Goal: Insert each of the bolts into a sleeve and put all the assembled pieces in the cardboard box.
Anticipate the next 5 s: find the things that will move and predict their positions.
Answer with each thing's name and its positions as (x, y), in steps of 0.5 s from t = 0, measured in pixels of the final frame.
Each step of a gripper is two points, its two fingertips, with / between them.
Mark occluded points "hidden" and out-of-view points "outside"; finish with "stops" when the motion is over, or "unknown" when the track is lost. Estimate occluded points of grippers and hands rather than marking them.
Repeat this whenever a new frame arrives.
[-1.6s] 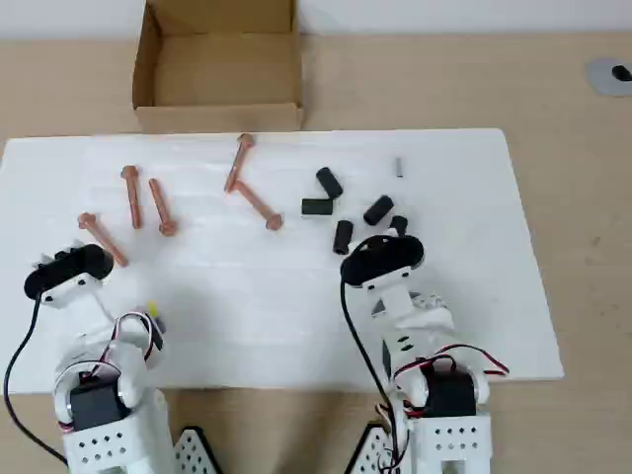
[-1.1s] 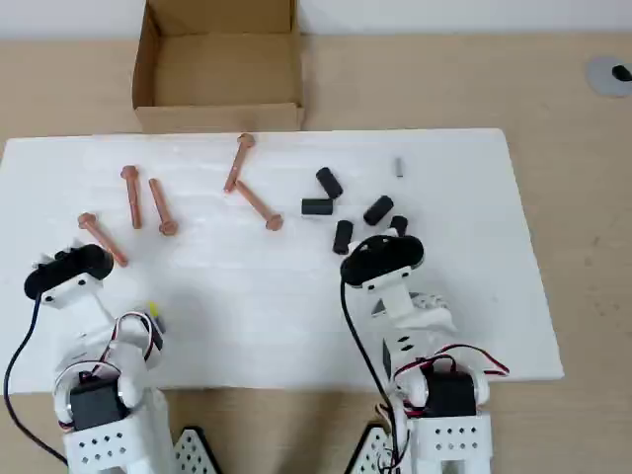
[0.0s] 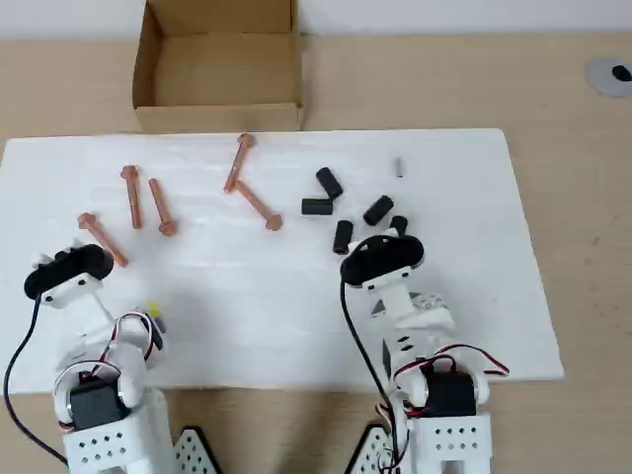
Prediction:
copper-coloured bolt: (102, 238) (102, 238) (102, 238) (102, 238) (102, 238) (102, 238) (102, 238) (102, 238) (102, 238) (106, 236) (118, 230)
left gripper: (142, 308)/(152, 302) (142, 308)/(152, 302) (142, 308)/(152, 302) (142, 308)/(152, 302) (142, 308)/(152, 302) (142, 308)/(152, 302) (129, 302)/(140, 293) (97, 286)/(110, 272) (65, 270)/(79, 250) (54, 259)/(71, 237) (77, 256)/(95, 236)
right gripper: (381, 288)/(393, 284) (381, 288)/(393, 284) (381, 288)/(393, 284) (381, 288)/(393, 284) (381, 288)/(393, 284) (381, 288)/(393, 284) (379, 280)/(391, 275) (373, 259)/(386, 253) (367, 239)/(380, 230) (362, 225)/(376, 215) (358, 223)/(372, 213)

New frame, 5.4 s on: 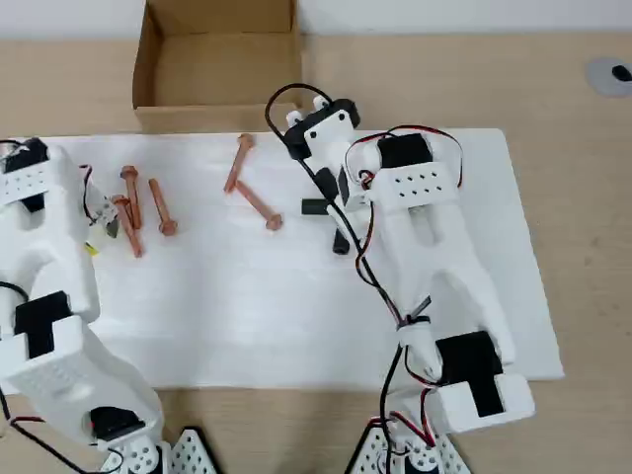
copper-coloured bolt: (127, 225) (127, 225) (130, 224) (135, 223) (139, 222) (143, 221) (138, 220) (121, 223) (113, 249) (114, 266) (114, 268)
copper-coloured bolt: (132, 196) (132, 196) (136, 195) (145, 194) (150, 193) (156, 193) stops
copper-coloured bolt: (162, 208) (162, 208) (164, 208) (168, 206) (170, 205) (174, 203) stops
black sleeve: (343, 237) (343, 237) (343, 237) (343, 237) (343, 237) (343, 237) (343, 237) (343, 237) (340, 238) (345, 239) (419, 241)
black sleeve: hidden hidden hidden hidden hidden (396, 232) (396, 232) (396, 232) hidden hidden (464, 213)
left gripper: (95, 254)/(115, 236) (90, 233)/(112, 215) (105, 230)/(127, 214) (112, 215)/(136, 200) (119, 212)/(141, 199) (129, 216)/(143, 206) (126, 213)/(137, 207) (110, 209)/(122, 205) (105, 223)/(118, 221) (107, 235)/(120, 234) (107, 237)/(120, 236)
right gripper: (354, 221)/(369, 211) (354, 221)/(369, 211) (354, 221)/(369, 211) (354, 221)/(369, 211) (358, 219)/(374, 209) (365, 215)/(387, 204) (370, 213)/(393, 199) (344, 216)/(372, 204) (322, 229)/(357, 221) (320, 244)/(357, 235) (354, 205)/(389, 196)

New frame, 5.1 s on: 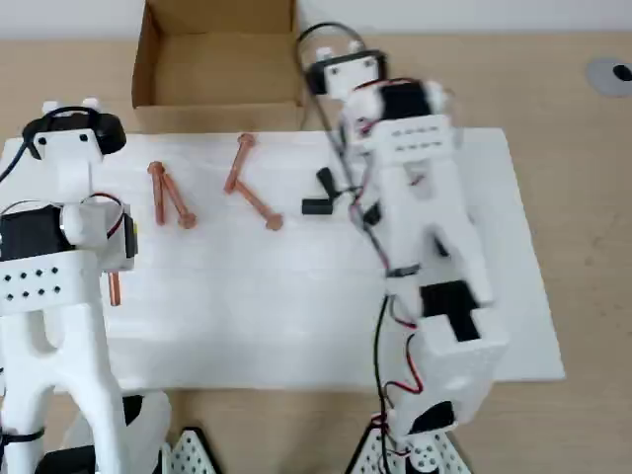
copper-coloured bolt: (114, 269) (120, 269) (115, 268) (110, 268) (103, 261) (94, 245) (85, 230) (76, 205) (67, 174) (137, 171) (187, 191)
black sleeve: (317, 206) (317, 206) hidden hidden hidden hidden (320, 75) hidden hidden (233, 247) (231, 244)
black sleeve: (329, 183) (329, 183) (335, 181) (341, 179) stops
black sleeve: (437, 242) (481, 234) (518, 234) (555, 234) (577, 234) hidden hidden hidden hidden hidden hidden
black sleeve: (464, 213) (507, 199) hidden hidden hidden hidden hidden hidden hidden hidden hidden
left gripper: (107, 237)/(120, 236) (108, 242)/(121, 238) (102, 243)/(115, 238) (95, 244)/(109, 239) (87, 240)/(101, 233) (77, 226)/(90, 218) (66, 213)/(79, 203) (55, 192)/(71, 181) (45, 166)/(65, 153) (116, 163)/(138, 151) (170, 180)/(191, 167)
right gripper: (362, 195)/(397, 186) (363, 191)/(386, 166) (345, 202)/(361, 175) (327, 213)/(336, 183) (316, 200)/(322, 171) (315, 151)/(324, 128) (313, 101)/(326, 85) (309, 137)/(324, 123) (302, 229)/(318, 217) (235, 249)/(253, 232) (220, 250)/(238, 230)

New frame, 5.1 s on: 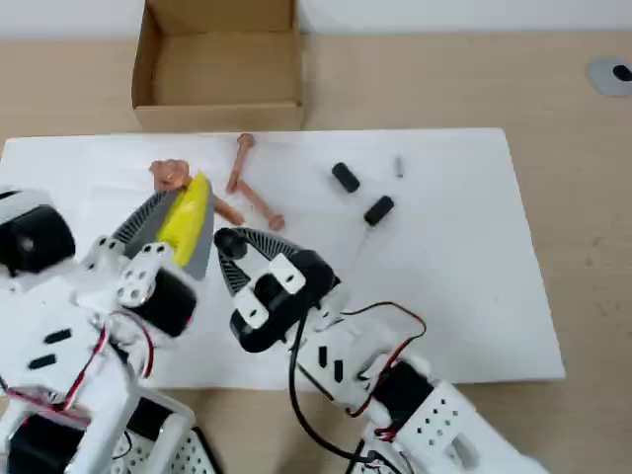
copper-coloured bolt: (196, 196) (175, 226) (182, 229) (196, 229) (200, 224) (205, 219) (200, 213) (194, 210) (208, 215) (213, 217) (207, 224)
black sleeve: hidden hidden hidden (602, 187) (572, 191) (542, 196) (524, 199) stops
left gripper: (180, 185)/(200, 172) (159, 213)/(181, 203) (167, 216)/(189, 207) (179, 216)/(200, 208) (184, 211)/(205, 203) (189, 206)/(210, 198) (182, 198)/(203, 191) (177, 196)/(197, 188) (191, 201)/(211, 193) (196, 202)/(215, 195) (198, 223)/(226, 222)

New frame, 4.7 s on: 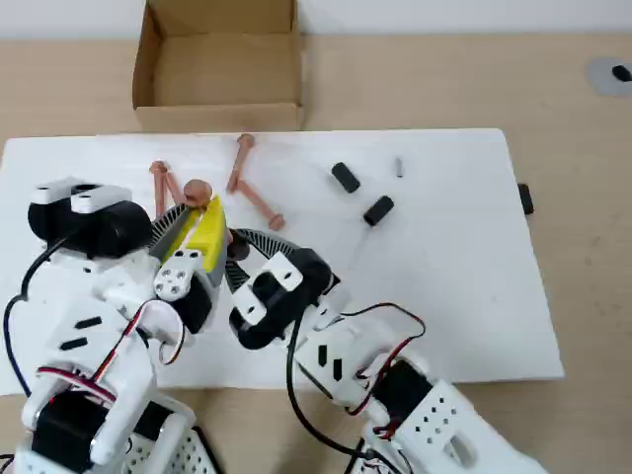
copper-coloured bolt: (214, 217) (202, 229) (211, 227) (227, 241) (258, 193) (253, 102) hidden hidden hidden hidden (275, 89)
black sleeve: (235, 246) (232, 245) (232, 245) (232, 248) (259, 200) hidden hidden hidden hidden hidden (273, 98)
left gripper: (197, 201)/(216, 195) (199, 237)/(232, 240) (189, 228)/(211, 231) (183, 220)/(202, 222) (135, 205)/(152, 202) (113, 206)/(130, 199) (101, 216)/(117, 208) (97, 218)/(113, 211) (98, 218)/(113, 211) (117, 205)/(133, 197) (141, 188)/(157, 179)
right gripper: (225, 254)/(241, 230) (222, 252)/(240, 229) (220, 249)/(239, 228) (219, 249)/(242, 230) (245, 201)/(270, 185) (244, 107)/(268, 96) (257, 71)/(277, 65) (261, 76)/(289, 69) (262, 67)/(294, 60) (298, 62)/(329, 55) (342, 59)/(373, 53)

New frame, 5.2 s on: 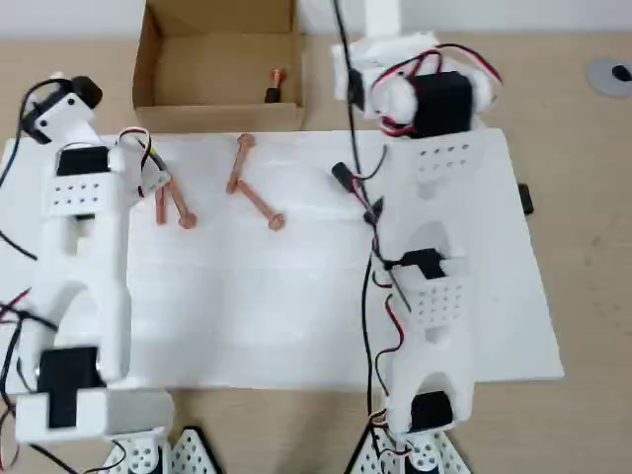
copper-coloured bolt: (158, 193) (157, 193) (156, 193) (158, 193) (139, 172) (105, 172) (91, 201) (89, 207) stops
left gripper: (151, 182)/(167, 172) (151, 182)/(166, 174) (150, 182)/(165, 176) (152, 182)/(166, 178) (131, 160)/(145, 156) (98, 162)/(116, 154) (82, 196)/(100, 189) (81, 204)/(99, 198) stops
right gripper: (359, 57)/(391, 52) (382, 57)/(414, 55) (405, 57)/(436, 57) (405, 57)/(436, 57) (393, 74)/(424, 74) (354, 163)/(382, 151) (338, 186)/(362, 167) (335, 189)/(357, 168) (346, 196)/(368, 176) (342, 189)/(360, 173) (340, 185)/(354, 171)

